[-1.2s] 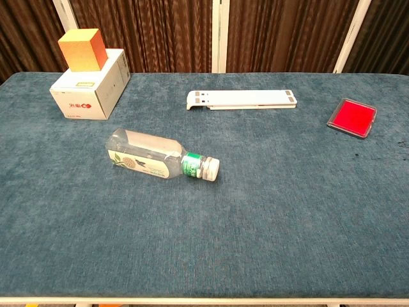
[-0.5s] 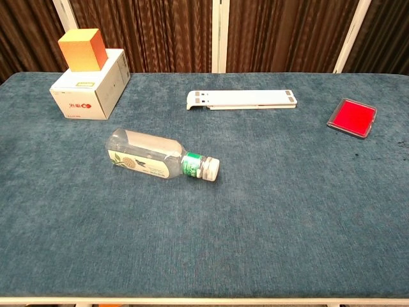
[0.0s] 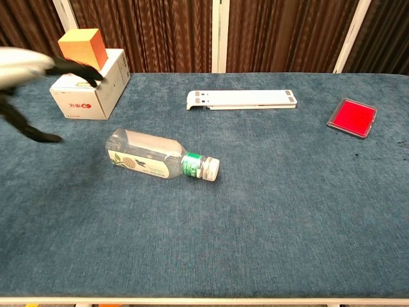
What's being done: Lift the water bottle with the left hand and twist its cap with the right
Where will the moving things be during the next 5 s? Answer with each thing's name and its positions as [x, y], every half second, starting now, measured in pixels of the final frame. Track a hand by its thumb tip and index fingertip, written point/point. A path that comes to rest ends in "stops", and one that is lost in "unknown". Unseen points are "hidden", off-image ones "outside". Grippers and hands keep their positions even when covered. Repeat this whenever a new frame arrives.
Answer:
clear plastic bottle with green label: [158, 156] [158, 156] [160, 153] [172, 136] [189, 107] [200, 103] [200, 102] [200, 104] [200, 105] stops
white bottle cap: [213, 169] [213, 169] [216, 161] [233, 115] [250, 59] [263, 54] [265, 55] [266, 59] [267, 61] stops
left robot hand: [63, 139]/[103, 79] [121, 160]/[157, 116] [141, 164]/[161, 135] [156, 149]/[165, 119] [168, 128]/[177, 90] [178, 124]/[186, 85] [178, 124]/[187, 84] [178, 125]/[187, 85] stops
right robot hand: outside outside outside outside [380, 63]/[329, 23] [334, 87]/[285, 46] [316, 93]/[268, 52] [308, 95]/[262, 51] [308, 91]/[258, 48] [309, 90]/[258, 48] [309, 83]/[258, 42]

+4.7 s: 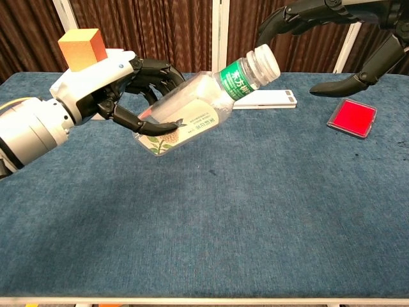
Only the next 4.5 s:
clear plastic bottle with green label: [201, 106] [202, 107] [202, 99] [205, 92] [204, 88] [197, 92] [161, 127] [140, 147] stops
white bottle cap: [268, 62] [268, 63] [269, 50] [273, 40] [272, 33] [279, 31] [309, 60] [316, 102] [295, 146] [279, 159]
left robot hand: [179, 126]/[188, 86] [179, 128]/[188, 88] [180, 121]/[188, 81] [182, 114]/[191, 75] [182, 112]/[189, 72] [174, 116]/[183, 78] [142, 142]/[156, 110] [107, 144]/[125, 102] [54, 121]/[69, 59] [8, 109]/[19, 44]
right robot hand: [310, 91]/[258, 49] [308, 79]/[258, 37] [295, 67]/[252, 28] [285, 57]/[251, 27] [281, 47]/[256, 23] [288, 46]/[267, 23] [319, 72]/[297, 49] [325, 112]/[306, 92] [313, 150]/[291, 127] [313, 157]/[284, 121]

